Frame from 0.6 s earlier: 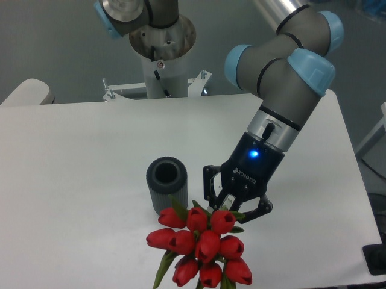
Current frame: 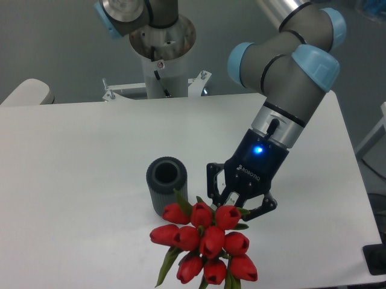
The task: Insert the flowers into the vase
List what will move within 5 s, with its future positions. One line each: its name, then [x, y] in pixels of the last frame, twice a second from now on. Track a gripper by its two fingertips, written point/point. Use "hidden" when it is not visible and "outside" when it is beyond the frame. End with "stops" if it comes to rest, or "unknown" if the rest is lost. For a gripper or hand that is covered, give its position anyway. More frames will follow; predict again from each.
red tulip bouquet: [205, 242] [215, 216] [222, 190] [201, 163] [172, 138] [150, 124] [139, 124] [141, 129] [143, 135] [149, 142] [152, 148]
gripper: [222, 233]/[210, 225] [213, 229]/[202, 221] [225, 202]/[213, 192] [203, 186]/[192, 176] [178, 165]/[168, 156] [160, 155]/[151, 146] [154, 155]/[145, 146] [152, 159]/[144, 151] [157, 164]/[149, 156] [165, 167]/[157, 159] [162, 171]/[155, 163]

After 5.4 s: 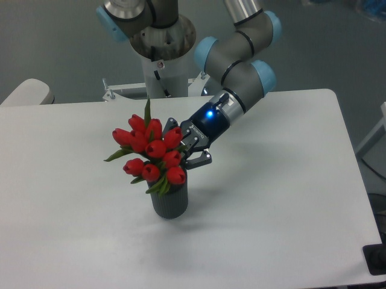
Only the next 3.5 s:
red tulip bouquet: [151, 152] [157, 165] stops
gripper: [165, 173]/[156, 163] [179, 177]/[157, 155] [185, 177]/[158, 151] [195, 176]/[168, 152] [238, 176]/[207, 155] [303, 200]/[262, 181] [345, 210]/[300, 191] [353, 210]/[312, 189]

